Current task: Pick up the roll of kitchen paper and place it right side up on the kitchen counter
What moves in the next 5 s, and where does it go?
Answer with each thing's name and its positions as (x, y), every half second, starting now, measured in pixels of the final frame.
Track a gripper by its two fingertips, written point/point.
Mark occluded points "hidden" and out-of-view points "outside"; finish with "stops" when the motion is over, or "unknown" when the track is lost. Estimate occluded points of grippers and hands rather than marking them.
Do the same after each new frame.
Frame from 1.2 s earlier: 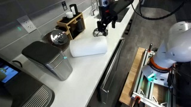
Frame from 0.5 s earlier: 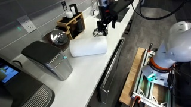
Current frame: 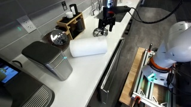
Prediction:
white kitchen paper roll: (89, 47) (89, 47) (89, 47) (89, 47) (88, 47) (90, 46) (94, 44) (98, 41) (102, 38) (97, 38) (94, 39)
gripper: (110, 32)/(103, 35) (107, 38)/(101, 37) (108, 44)/(102, 41) (106, 45)/(99, 41) (103, 44)/(99, 40) (103, 41)/(100, 38) (104, 35)/(101, 34) (106, 29)/(102, 31) (106, 28)/(102, 32) (103, 23)/(96, 31) (100, 19)/(93, 28)

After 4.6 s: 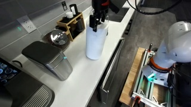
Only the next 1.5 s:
white kitchen paper roll: (96, 38) (93, 39) (91, 40) (89, 40)
gripper: (102, 22)/(95, 31) (100, 18)/(92, 27) (102, 12)/(93, 19) (107, 7)/(99, 11)

